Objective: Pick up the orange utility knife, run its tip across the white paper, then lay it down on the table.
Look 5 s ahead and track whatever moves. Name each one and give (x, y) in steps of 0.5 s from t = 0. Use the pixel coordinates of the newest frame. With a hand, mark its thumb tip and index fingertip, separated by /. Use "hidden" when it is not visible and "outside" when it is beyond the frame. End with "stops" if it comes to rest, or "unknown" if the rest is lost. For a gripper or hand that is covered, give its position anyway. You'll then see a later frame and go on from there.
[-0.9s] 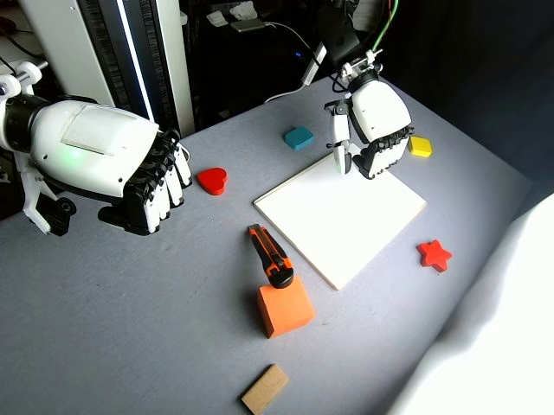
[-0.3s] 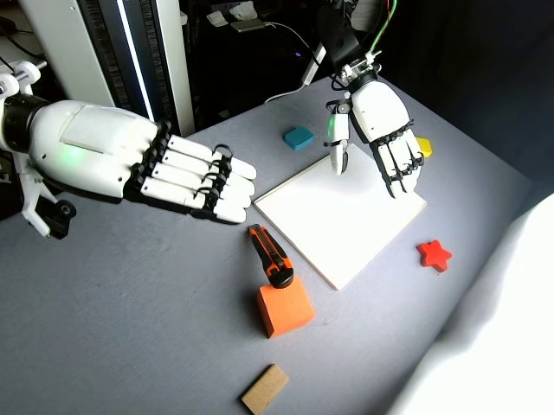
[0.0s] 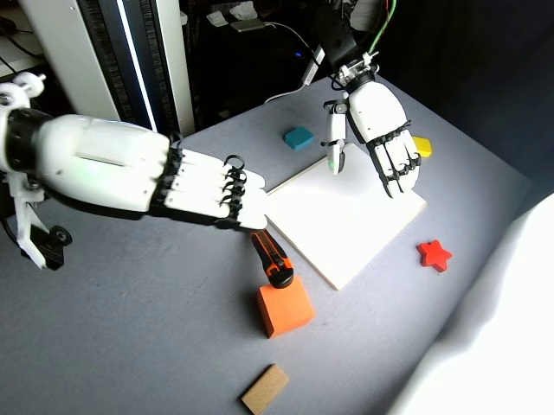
orange cube: (286, 307) (286, 307) (286, 307) (286, 307) (286, 307) (286, 307) (286, 307) (256, 319) (240, 326) stops
left robot hand: (170, 197)/(263, 182) (181, 225)/(277, 198) (209, 232)/(293, 209) (227, 253)/(308, 230) (239, 258)/(312, 238) (249, 260)/(317, 241) (257, 269)/(316, 250) (254, 280)/(286, 256) (257, 279)/(280, 251) (281, 266)/(308, 234) (311, 249)/(338, 214)
right robot hand: (336, 174)/(391, 197) (332, 175)/(387, 198) (327, 181)/(382, 206) (326, 181)/(379, 206) (328, 181)/(380, 206) (329, 181)/(380, 206) (330, 181)/(380, 206) (330, 181)/(380, 206) (330, 182)/(380, 206) (339, 183)/(390, 205) (370, 183)/(424, 202)

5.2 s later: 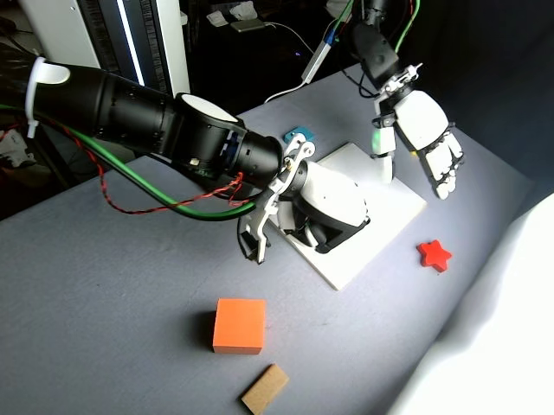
orange and black utility knife: hidden hidden hidden hidden hidden hidden (257, 219) (231, 242) (232, 246) hidden hidden
left robot hand: (313, 241)/(337, 207) (320, 246)/(342, 213) (322, 242)/(344, 210) (317, 241)/(338, 208) (303, 261)/(327, 228) (281, 259)/(305, 226) (244, 253)/(270, 220) (218, 273)/(245, 244) (217, 269)/(253, 248) (206, 254)/(256, 246) (191, 249)/(241, 238)
right robot hand: (387, 182)/(442, 199) (398, 179)/(451, 193) (402, 176)/(456, 189) (403, 176)/(456, 189) (403, 176)/(456, 189) (400, 178)/(454, 192) (376, 187)/(428, 208) (331, 200)/(379, 231) (321, 199)/(369, 231) (316, 196)/(360, 227) (305, 192)/(339, 218)

